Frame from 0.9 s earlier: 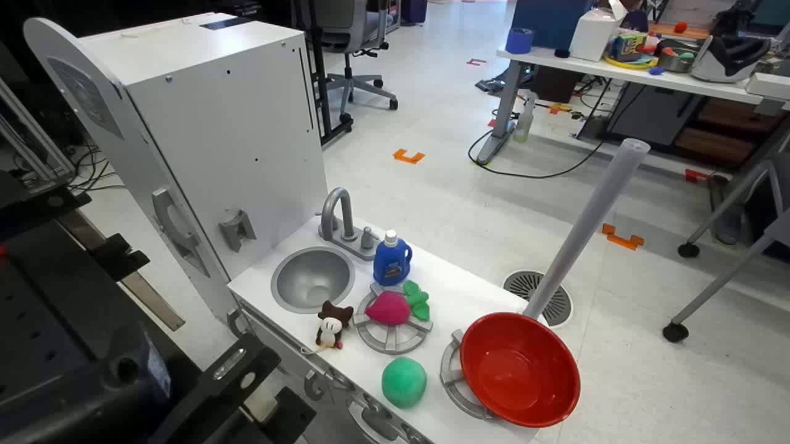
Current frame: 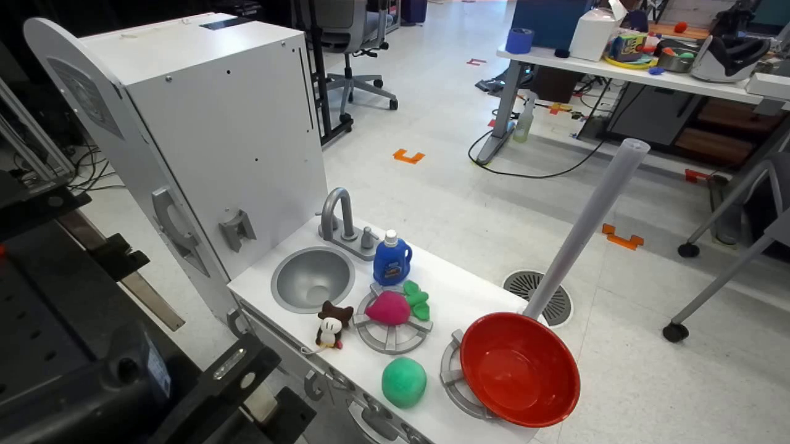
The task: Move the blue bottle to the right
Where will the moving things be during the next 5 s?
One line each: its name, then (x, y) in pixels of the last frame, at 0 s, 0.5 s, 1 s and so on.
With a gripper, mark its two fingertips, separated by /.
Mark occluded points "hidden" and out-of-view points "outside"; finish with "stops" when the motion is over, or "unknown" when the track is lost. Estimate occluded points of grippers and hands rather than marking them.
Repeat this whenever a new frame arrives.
blue detergent bottle: (393, 260) (393, 260) (393, 260) (393, 260) (393, 260) (393, 260) (396, 258) (409, 251) (422, 244) (447, 250) (459, 280)
gripper: outside outside outside (386, 136)/(339, 119) (413, 222)/(376, 201) (413, 245)/(381, 224) (402, 250)/(376, 232) (393, 241)/(384, 235) (406, 233)/(397, 227) (450, 233)/(440, 226) (461, 263)/(450, 255)

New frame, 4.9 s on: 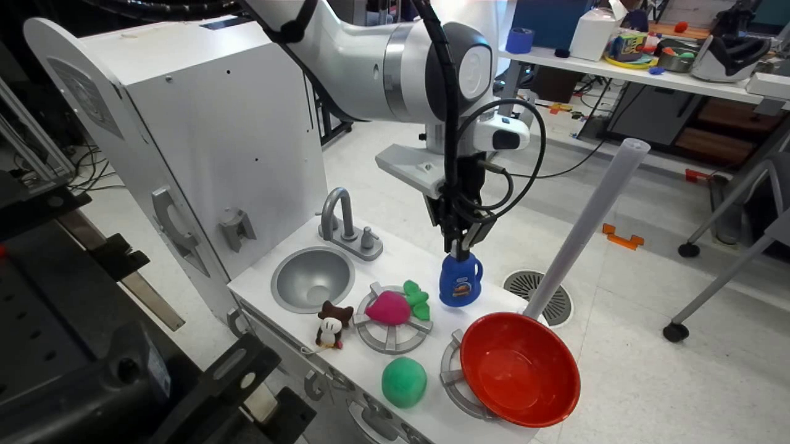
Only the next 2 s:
blue detergent bottle: (460, 277) (453, 294) (459, 292) stops
gripper: (462, 260)/(452, 253) (454, 274)/(444, 266) (461, 274)/(452, 266) (468, 286)/(446, 264) (448, 294)/(422, 265)

